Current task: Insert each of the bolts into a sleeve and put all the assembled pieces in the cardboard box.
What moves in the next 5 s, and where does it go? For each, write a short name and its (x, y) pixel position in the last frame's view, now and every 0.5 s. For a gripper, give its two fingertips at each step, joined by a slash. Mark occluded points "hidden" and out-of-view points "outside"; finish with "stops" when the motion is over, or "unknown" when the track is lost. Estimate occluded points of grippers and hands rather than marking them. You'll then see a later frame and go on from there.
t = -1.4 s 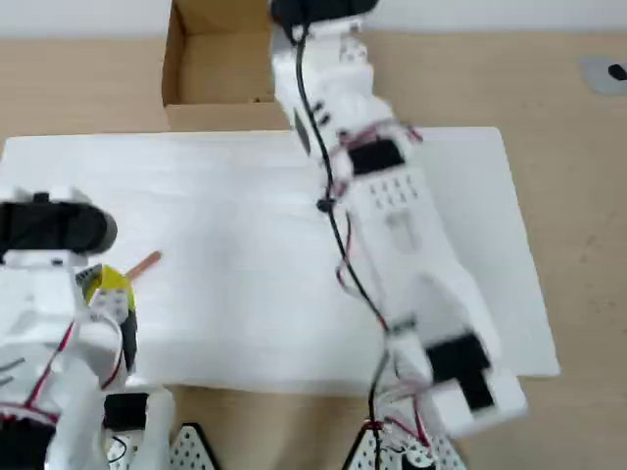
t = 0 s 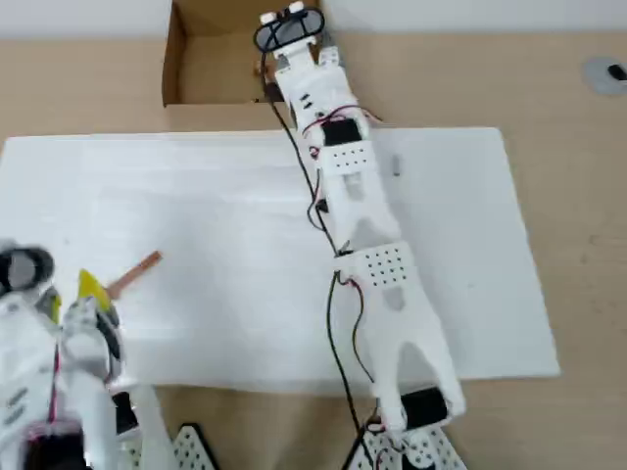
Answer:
copper bolt: (131, 276) (131, 276) (131, 276) (130, 273) (128, 272) (112, 269) (87, 264) (61, 259) (47, 249) (45, 245) (49, 248)
assembled copper bolt with black sleeve: (269, 83) (280, 82) (291, 82) stops
left gripper: (51, 288)/(83, 270) (59, 290)/(94, 277) (67, 291)/(105, 283) (86, 287)/(112, 282) (101, 275)/(114, 280) (91, 265)/(103, 273) (70, 258)/(83, 262) (49, 251)/(63, 250) (39, 242)/(54, 238) (37, 238)/(54, 233) (41, 242)/(58, 238)
right gripper: (279, 54)/(324, 34) (290, 75)/(331, 59) (301, 95)/(338, 84) (312, 110)/(346, 100) (317, 115)/(351, 106) (311, 131)/(349, 122) (301, 157)/(344, 147) (291, 183)/(339, 173) (287, 200)/(338, 189) (306, 205)/(351, 197) (307, 201)/(354, 198)

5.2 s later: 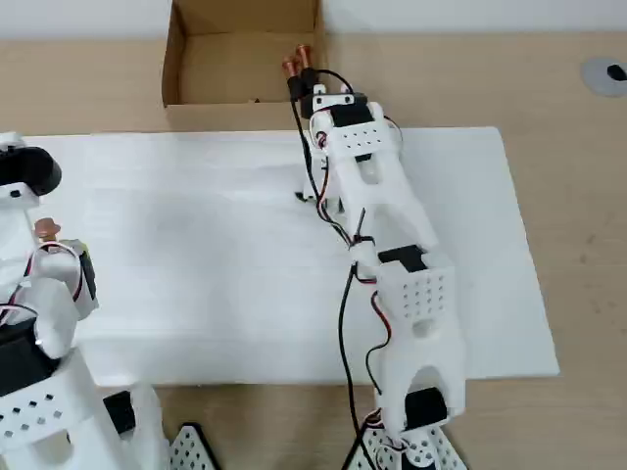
copper bolt: (52, 251) (57, 256) (62, 262) (64, 267) (65, 270) (84, 274) (96, 275) stops
black sleeve: (333, 205) hidden hidden hidden (303, 200) (325, 221) (331, 225) (328, 224) (321, 225) (312, 213) (312, 211)
left gripper: (44, 245)/(61, 241) (49, 250)/(66, 247) (54, 256)/(71, 252) (56, 261)/(73, 257) (57, 264)/(73, 260) (76, 268)/(93, 264) (88, 269)/(105, 265) stops
right gripper: (299, 197)/(350, 197) (281, 185)/(333, 183) (264, 173)/(315, 168) (264, 171)/(314, 165) (275, 174)/(324, 170) (298, 182)/(345, 179) (320, 186)/(365, 182) (305, 216)/(347, 204) (295, 217)/(340, 207) (291, 208)/(328, 207) (296, 206)/(325, 208)

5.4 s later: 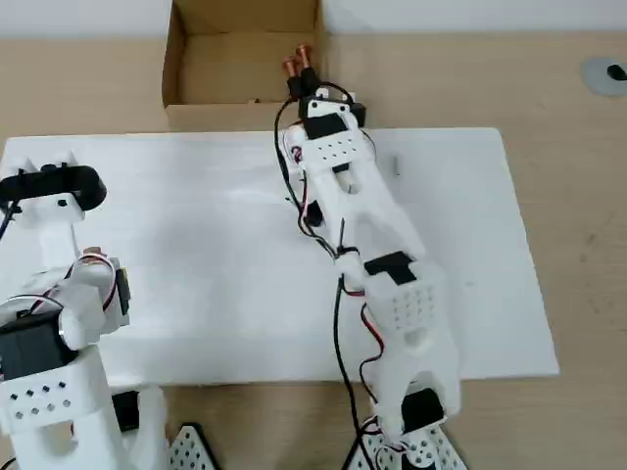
copper bolt: (96, 275) (96, 275) (74, 235) (123, 182) (152, 144) (170, 193) (185, 220) (199, 234) (212, 247) (224, 255) (235, 255)
black sleeve: (313, 211) (295, 147) (273, 72) (301, 146) (292, 208) (235, 251) (224, 262) (227, 264) (230, 266) (233, 265) (239, 260)
left gripper: (88, 269)/(105, 265) (88, 269)/(105, 265) (61, 228)/(81, 221) (105, 172)/(127, 164) (132, 134)/(155, 123) (148, 181)/(173, 169) (162, 206)/(188, 194) (176, 218)/(203, 211) (190, 230)/(217, 228) (192, 239)/(223, 242) (175, 245)/(215, 252)
right gripper: (301, 206)/(324, 209) (284, 145)/(307, 147) (263, 72)/(285, 66) (290, 152)/(313, 139) (279, 214)/(302, 195) (222, 260)/(242, 233) (210, 271)/(229, 242) (214, 274)/(232, 244) (219, 276)/(234, 246) (223, 275)/(238, 244) (225, 267)/(244, 239)

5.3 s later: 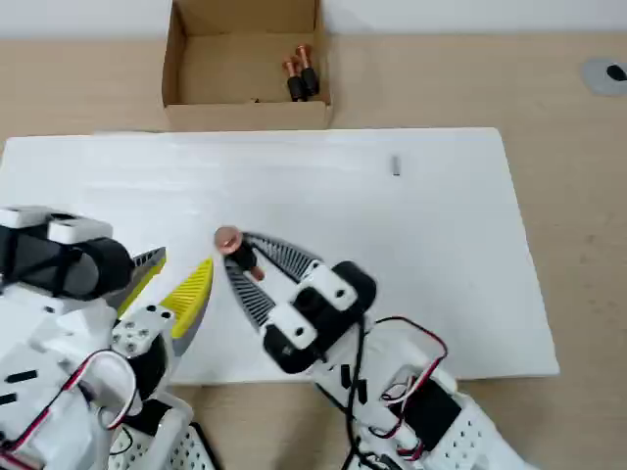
copper bolt: (241, 256) hidden hidden hidden hidden hidden hidden (287, 89) stops
black sleeve: (242, 257) hidden hidden hidden hidden hidden hidden (279, 83) stops
left gripper: (165, 249)/(211, 258) (133, 253)/(158, 256) (106, 256)/(113, 256) (95, 261)/(103, 261) (86, 264)/(94, 264) (84, 266)/(92, 266) (95, 282)/(104, 281) (106, 287)/(114, 286) (114, 288)/(122, 287) (128, 305)/(136, 304) (129, 307)/(137, 307)
right gripper: (226, 262)/(247, 235) (255, 145)/(275, 129) (278, 53)/(297, 46) (274, 66)/(296, 58) (271, 76)/(297, 66) (274, 69)/(305, 60) (348, 66)/(375, 60) (402, 104)/(424, 101) (399, 192)/(417, 190) (392, 252)/(405, 250) (389, 266)/(401, 264)

